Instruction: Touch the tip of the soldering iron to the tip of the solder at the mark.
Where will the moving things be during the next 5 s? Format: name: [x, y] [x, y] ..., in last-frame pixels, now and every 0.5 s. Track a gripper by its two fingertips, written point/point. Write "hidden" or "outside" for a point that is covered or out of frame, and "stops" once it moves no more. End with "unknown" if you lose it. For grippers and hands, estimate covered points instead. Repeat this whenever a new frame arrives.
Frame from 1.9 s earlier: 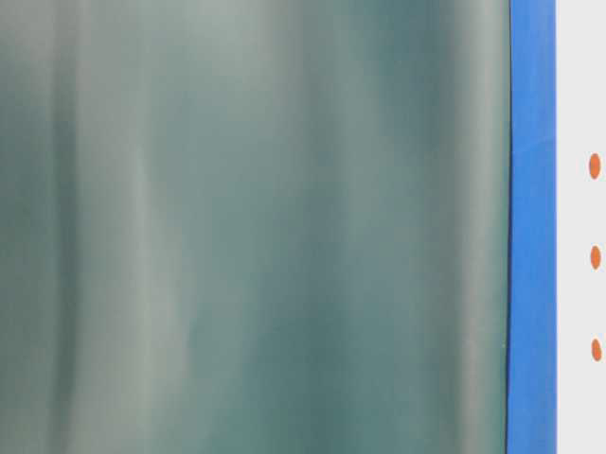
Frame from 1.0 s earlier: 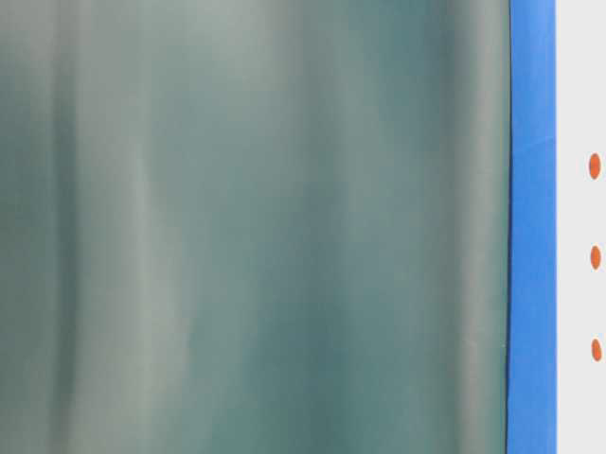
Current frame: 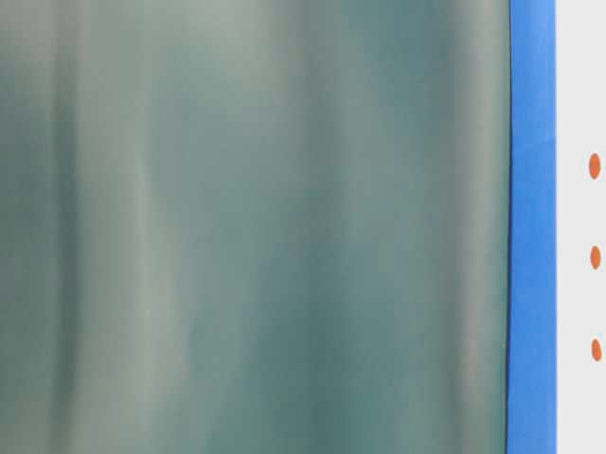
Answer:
red-handled soldering iron: hidden hidden hidden hidden hidden hidden [445, 72] [447, 76] [452, 80] [462, 94] [492, 145]
yellow solder wire: hidden hidden hidden hidden hidden hidden [499, 393] [545, 406] [588, 410] [602, 407] [604, 409]
left gripper: outside outside outside outside outside outside [503, 443]/[496, 436] [542, 452]/[536, 447] [582, 452]/[575, 449] [598, 452]/[591, 452] [604, 452]/[599, 452]
right gripper: outside outside outside outside outside outside [465, 47]/[461, 41] [466, 50]/[462, 43] [471, 54]/[467, 47] [481, 68]/[477, 61] [509, 121]/[505, 113]

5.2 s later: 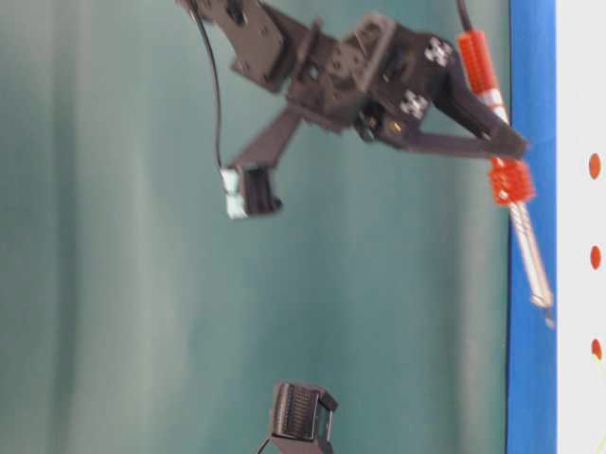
red-handled soldering iron: [509, 174] [542, 197] [550, 195] [550, 195] [549, 195] [549, 195] [549, 195] [549, 195] [531, 176] [497, 143] [463, 110]
yellow solder wire: [604, 409] [604, 409] [604, 409] [604, 409] [604, 409] [604, 409] [604, 409] [579, 421] [537, 433] [499, 436] [461, 440]
right gripper: [525, 151]/[521, 143] [559, 175]/[555, 166] [569, 171]/[564, 164] [569, 171]/[564, 164] [568, 171]/[563, 164] [568, 171]/[563, 164] [568, 171]/[563, 164] [568, 171]/[563, 164] [549, 152]/[545, 144] [515, 117]/[511, 109] [481, 83]/[477, 74]

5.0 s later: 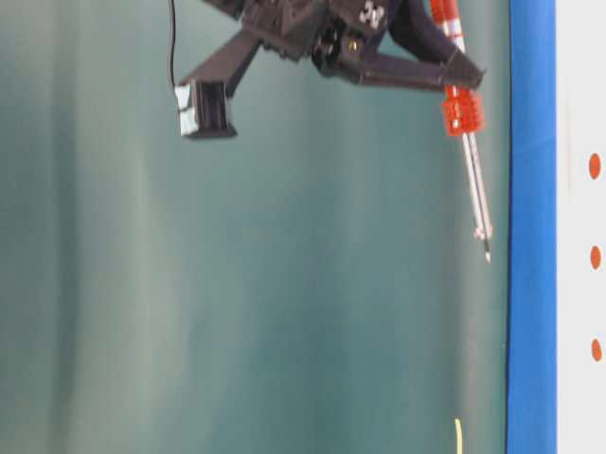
red-handled soldering iron: [462, 109] [456, 107] [453, 105] [457, 102] [473, 99] [523, 96] [552, 102] stops
yellow solder wire: [459, 440] [496, 406] [531, 374] [565, 349] [592, 331] stops
left gripper: outside outside [537, 410]/[530, 402] [573, 380]/[566, 372] [601, 358]/[595, 350] stops
right gripper: [480, 81]/[475, 73] [474, 80]/[470, 72] [471, 79]/[467, 71] [475, 75]/[471, 68] [491, 71]/[487, 64] [541, 68]/[536, 60] [570, 74]/[565, 65] stops

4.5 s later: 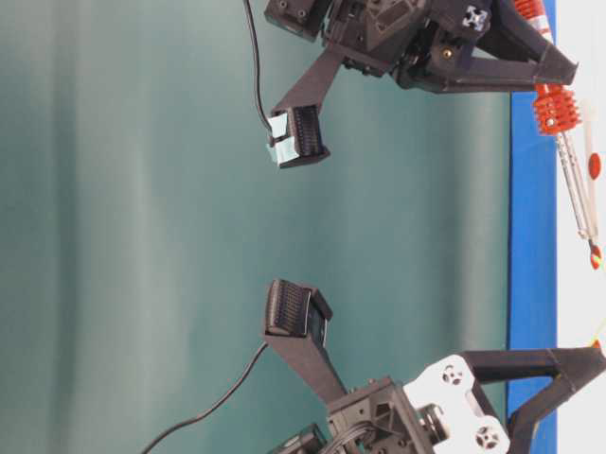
red-handled soldering iron: [555, 105] [555, 105] [555, 105] [555, 105] [553, 107] [530, 105] [463, 41] [449, 23] [460, 16] [473, 7] [499, 5]
yellow solder wire: [597, 331] [597, 331] [597, 332] [584, 339] [515, 374] [496, 387] [495, 389] [498, 348] [524, 318] [556, 292] [569, 290]
left gripper: [604, 360]/[598, 352] [604, 361]/[599, 352] [604, 361]/[599, 353] [591, 370]/[586, 362] [522, 417]/[515, 408] [503, 434]/[495, 425] [502, 437]/[495, 428] [520, 362]/[511, 352] [556, 310]/[548, 301] [596, 268]/[589, 259] [604, 264]/[603, 254]
right gripper: [574, 76]/[569, 67] [574, 76]/[569, 67] [574, 76]/[569, 67] [574, 76]/[569, 68] [573, 78]/[568, 70] [549, 77]/[544, 68] [482, 15]/[478, 13] [468, 0]/[464, 0] outside outside outside

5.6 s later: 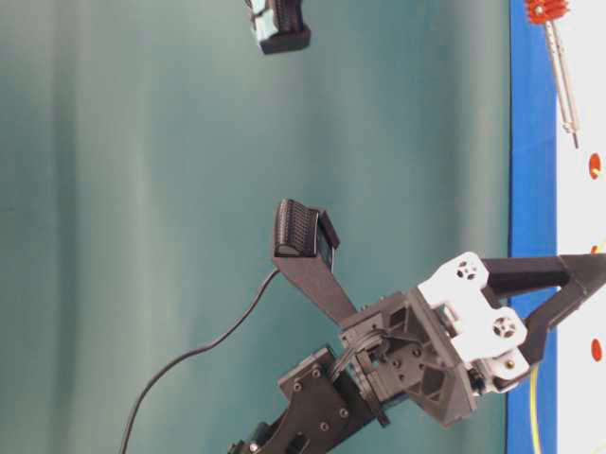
red-handled soldering iron: [545, 3] [553, 5] [560, 8] [561, 12] [561, 15] [561, 15] [561, 15] [561, 15] [561, 15] [496, 7] [444, 2]
yellow solder wire: [572, 292] [567, 288] [562, 284] [559, 283] [557, 282] [557, 282] [557, 282] [528, 291] [477, 333] [448, 363] hidden
left gripper: [604, 267]/[604, 257] [604, 262]/[602, 253] [604, 256]/[597, 249] [603, 256]/[595, 248] [601, 255]/[594, 247] [601, 255]/[594, 247] [601, 255]/[594, 247] [575, 264]/[567, 255] [509, 329]/[501, 319] [465, 389]/[457, 380] outside

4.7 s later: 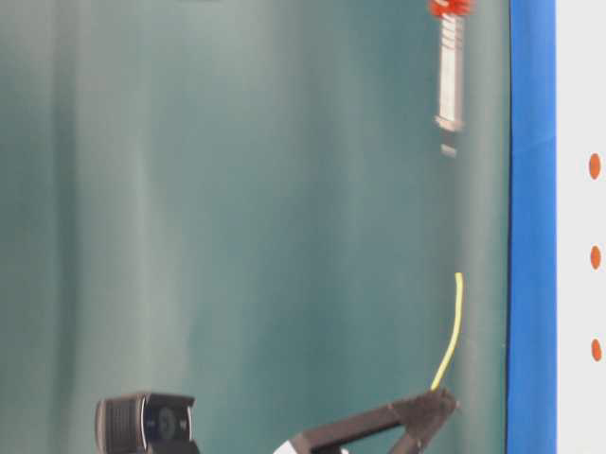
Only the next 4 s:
red-handled soldering iron: [452, 2] [439, 2] [427, 2] hidden hidden hidden hidden hidden hidden

